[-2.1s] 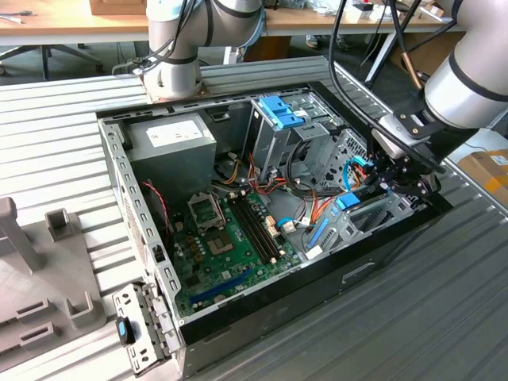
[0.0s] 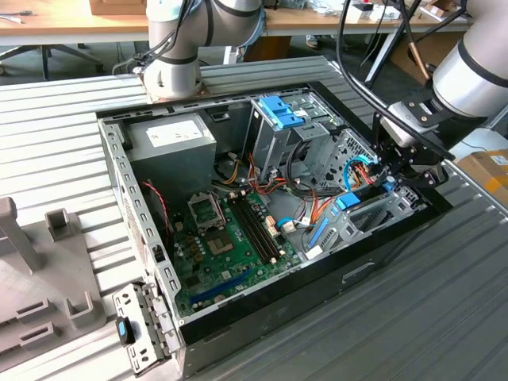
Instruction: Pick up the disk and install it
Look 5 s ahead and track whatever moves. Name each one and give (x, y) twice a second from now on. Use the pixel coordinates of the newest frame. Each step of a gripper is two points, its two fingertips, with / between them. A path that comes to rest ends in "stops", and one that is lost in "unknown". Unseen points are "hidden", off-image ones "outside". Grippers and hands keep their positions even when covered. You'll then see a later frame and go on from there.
gripper: (377, 175)/(382, 182) (371, 166)/(376, 173) (367, 157)/(372, 164) (363, 151)/(369, 158) (361, 147)/(366, 154) (360, 143)/(365, 150) (359, 138)/(364, 145) (361, 136)/(366, 143) (366, 141)/(372, 148) (370, 145)/(376, 151) (371, 145)/(377, 152)

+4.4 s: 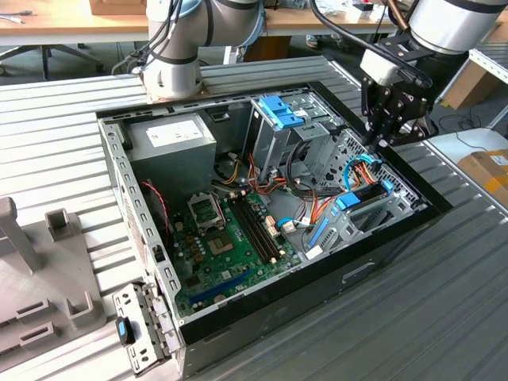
gripper: (369, 144)/(375, 151) (371, 145)/(376, 152) (375, 149)/(381, 155) (382, 156)/(388, 163) (385, 160)/(391, 167) (384, 160)/(390, 167) (379, 162)/(385, 169) (378, 162)/(385, 169) (379, 162)/(385, 169) (379, 162)/(385, 169) (376, 158)/(389, 172)

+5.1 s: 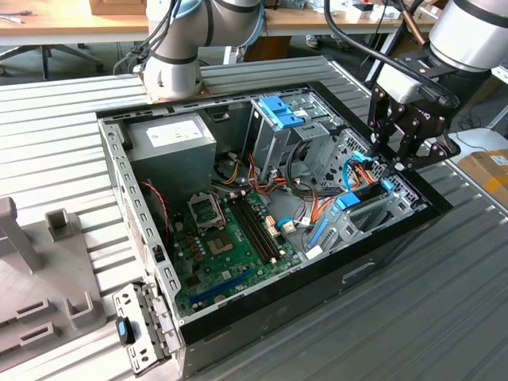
gripper: (375, 157)/(390, 173) (373, 155)/(388, 172) (375, 154)/(390, 170) (368, 147)/(382, 163) (371, 142)/(384, 159) (372, 141)/(386, 158) (376, 145)/(390, 162) (378, 149)/(392, 166) (373, 152)/(387, 170) stops

